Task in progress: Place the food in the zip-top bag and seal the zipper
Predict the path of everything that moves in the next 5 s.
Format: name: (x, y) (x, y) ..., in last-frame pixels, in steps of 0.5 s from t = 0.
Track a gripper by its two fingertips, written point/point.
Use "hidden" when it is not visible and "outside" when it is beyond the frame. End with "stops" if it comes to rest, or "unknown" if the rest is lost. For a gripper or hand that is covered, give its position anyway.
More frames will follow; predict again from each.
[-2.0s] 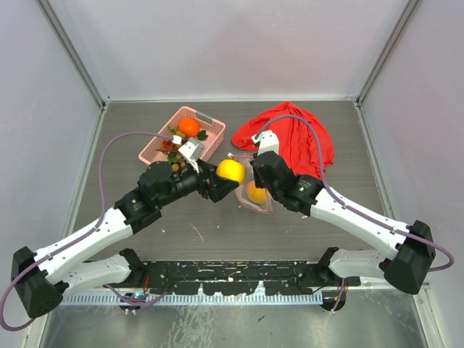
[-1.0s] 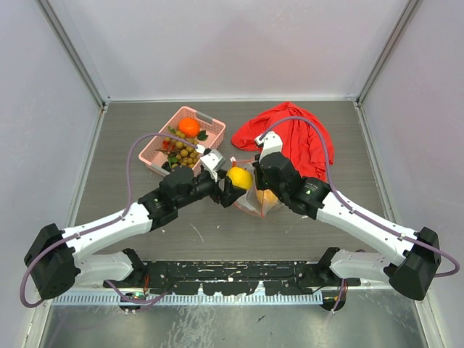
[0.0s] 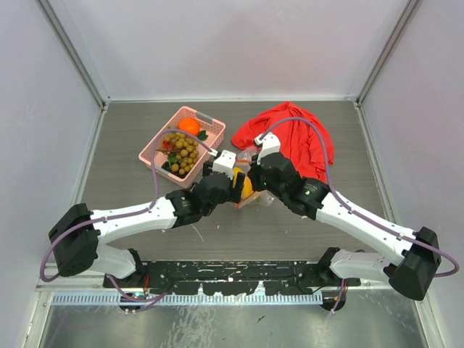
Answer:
yellow apple: (241, 184) (243, 191) (246, 200) (247, 203) (247, 201) (243, 197) (236, 191) (234, 188) (236, 185) stops
yellow-orange peach: hidden hidden (258, 199) (256, 198) (252, 198) (246, 193) (235, 185) (233, 180) (239, 176) (243, 175) (244, 180)
clear zip-top bag: (254, 182) (252, 186) (249, 190) (248, 190) (248, 188) (246, 184) (242, 179) (241, 177) (244, 174) stops
robot's left gripper: (221, 177)/(241, 184) (219, 177)/(245, 185) (209, 179)/(235, 186) (209, 196)/(231, 198) (228, 206)/(229, 206) (228, 183)/(229, 183) (220, 171)/(221, 171) (228, 178)/(228, 179) (229, 176)/(230, 176) (232, 167)/(233, 167) (232, 173)/(233, 173)
robot's right gripper: (249, 173)/(249, 173) (247, 176)/(248, 176) (247, 176)/(248, 176) (248, 176)/(248, 176) (250, 175)/(250, 175) (267, 165)/(268, 165) (265, 166)/(266, 165) (253, 169)/(269, 163) (254, 158)/(258, 157) (267, 146)/(267, 146) (269, 155)/(272, 155)

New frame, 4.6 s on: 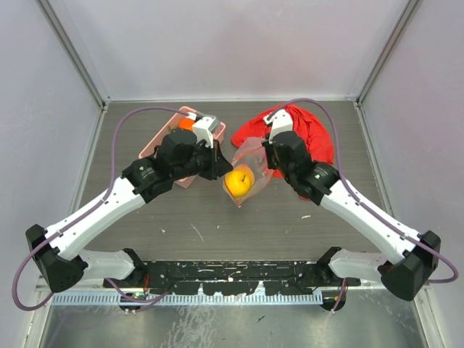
yellow apple: (237, 183) (238, 186) (239, 188) (241, 184) (243, 179) (245, 174) (244, 171) (239, 173) (236, 172) stops
yellow-orange peach: (244, 176) (244, 181) (244, 184) (245, 185) (247, 185) (248, 185) (245, 182) (242, 182) (244, 184) hidden hidden
clear zip-top bag: (247, 172) (246, 176) (246, 178) (247, 173) (248, 169) (248, 164) (246, 158) (243, 159) (241, 163) (240, 168) (238, 172)
robot's left gripper: (230, 166)/(231, 166) (232, 174)/(233, 174) (233, 174)/(234, 174) (228, 170)/(229, 170) (235, 167)/(236, 167) (238, 158)/(239, 158) (236, 157)/(236, 156) (231, 157)/(232, 157) (228, 156)/(228, 156) (226, 162)/(227, 162) (224, 164)/(225, 164)
robot's right gripper: (271, 148)/(271, 148) (266, 159)/(273, 156) (270, 164)/(273, 163) (268, 157)/(272, 156) (262, 162)/(278, 157) (260, 166)/(280, 160) (236, 196)/(254, 186) (233, 184)/(250, 177) (241, 170)/(242, 170) (243, 177)/(243, 177) (235, 182)/(250, 174)

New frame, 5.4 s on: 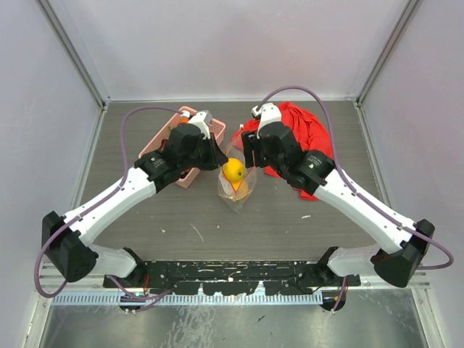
yellow apple: (233, 170) (235, 171) (239, 169) (239, 166) (246, 167) (246, 169) (250, 167) (254, 167) (252, 170) stops
yellow-orange peach: (238, 189) (238, 191) (240, 194) (243, 190) (255, 187) (257, 188) (262, 185) (268, 185) stops
clear zip-top bag: (238, 174) (240, 177) (244, 177) (246, 173) (253, 173) (255, 174) (258, 174) (262, 175) stops
robot's left gripper: (226, 159)/(227, 159) (231, 166)/(232, 166) (233, 163)/(234, 163) (228, 163)/(229, 163) (218, 170)/(234, 171) (220, 163)/(240, 164) (203, 153)/(225, 152) (187, 134)/(211, 132) (180, 120)/(202, 124) (182, 124)/(203, 130) (186, 127)/(203, 132)
robot's right gripper: (245, 153)/(264, 147) (254, 161)/(258, 160) (272, 159)/(272, 159) (266, 155)/(267, 154) (260, 156)/(260, 156) (255, 156)/(256, 156) (265, 155)/(265, 154) (270, 155)/(270, 155) (268, 155)/(269, 155) (266, 157)/(266, 157) (265, 159)/(266, 158)

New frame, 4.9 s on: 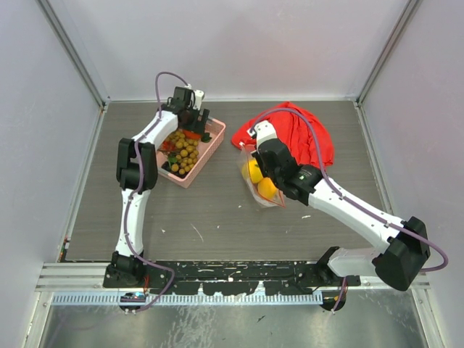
yellow apple: (253, 171) (254, 171) (254, 171) (254, 172) (255, 174) (254, 177) (251, 179) (252, 180) (256, 181) (252, 180) (249, 182)
orange: (191, 129) (193, 130) (199, 131) (207, 138) (217, 148) (227, 157) (238, 160) (241, 168) (243, 179) (246, 184) (245, 184)
robot's left gripper: (185, 127)/(203, 132) (186, 130)/(205, 134) (185, 123)/(205, 124) (195, 138)/(215, 138) (204, 152)/(222, 151) (219, 155)/(236, 157) (232, 157)/(247, 161) (232, 165)/(248, 169) (235, 177)/(253, 184) (240, 180)/(258, 192) (236, 174)/(253, 191)
robot's right gripper: (265, 158)/(266, 158) (266, 159)/(266, 159) (267, 157)/(267, 157) (263, 158)/(265, 157) (263, 162)/(267, 161) (265, 162)/(265, 162) (258, 165)/(259, 165) (256, 165)/(257, 165) (255, 166)/(255, 166) (253, 165)/(253, 165) (250, 165)/(250, 165)

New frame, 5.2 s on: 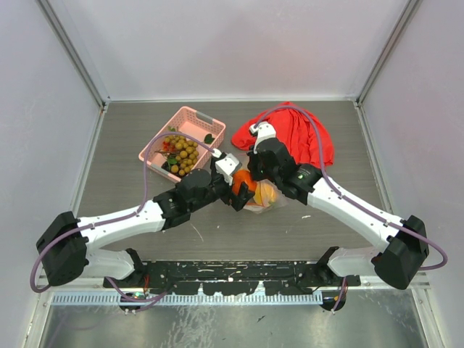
yellow apple: (250, 185) (250, 185) (248, 183) (246, 182) (244, 182) (242, 182) (242, 182) (243, 181) (243, 181) (233, 176) (231, 173)
yellow-orange peach: (265, 194) (265, 194) (265, 194) (264, 195) (265, 193) (265, 191) (266, 190) (267, 190) (266, 191) (248, 193) (241, 193)
clear zip-top bag: (260, 186) (260, 186) (259, 187) (258, 188) (256, 188) (253, 188) (253, 189) (253, 189) (252, 188) (246, 183) (244, 180)
orange: (244, 183) (243, 183) (244, 186) (244, 188) (246, 194) (248, 200) (248, 199) (248, 199) (248, 198) (239, 194) (236, 192)
robot's left gripper: (235, 173)/(254, 191) (234, 174)/(253, 192) (233, 176)/(253, 193) (232, 177)/(253, 193) (230, 176)/(251, 192) (233, 174)/(253, 189) (221, 172)/(243, 185) (214, 187)/(236, 190) (230, 195)/(231, 195) (228, 170)/(229, 170) (226, 178)/(227, 178)
robot's right gripper: (249, 166)/(249, 166) (248, 166)/(249, 166) (248, 166)/(249, 166) (245, 169)/(246, 168) (242, 171)/(243, 170) (241, 176)/(242, 176) (243, 176)/(244, 175) (245, 175)/(246, 174) (248, 174)/(249, 174) (264, 168)/(266, 167) (266, 167)/(267, 166)

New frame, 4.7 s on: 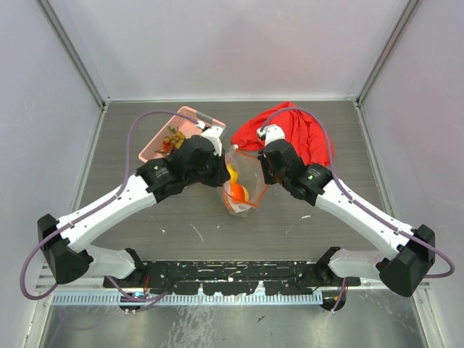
yellow apple: (229, 174) (232, 172) (235, 171) (242, 170) (249, 167) (257, 168) (258, 168) (264, 171) stops
yellow-orange peach: (240, 194) (242, 193) (244, 192) (250, 191) (257, 188) (268, 187) (269, 187) (277, 187) stops
clear zip-top bag: (243, 181) (245, 180) (247, 178) (249, 178) (253, 177) (260, 178) (261, 177) (266, 181) stops
orange: (235, 193) (237, 192) (239, 191) (241, 191) (246, 190) (257, 192) (257, 192) (265, 195) stops
robot's left gripper: (229, 176)/(230, 176) (224, 172)/(225, 172) (234, 172)/(235, 173) (233, 171)/(234, 171) (233, 167)/(235, 168) (233, 164)/(243, 168) (184, 149)/(202, 149) (155, 156)/(171, 146) (159, 156)/(175, 145) (174, 148)/(189, 138) (189, 134)/(205, 125)
robot's right gripper: (264, 170)/(267, 169) (270, 161)/(271, 160) (263, 167)/(274, 163) (263, 158)/(266, 156) (273, 155)/(274, 155) (273, 155)/(274, 155) (273, 156)/(273, 156) (271, 158)/(271, 158) (270, 159)/(271, 158) stops

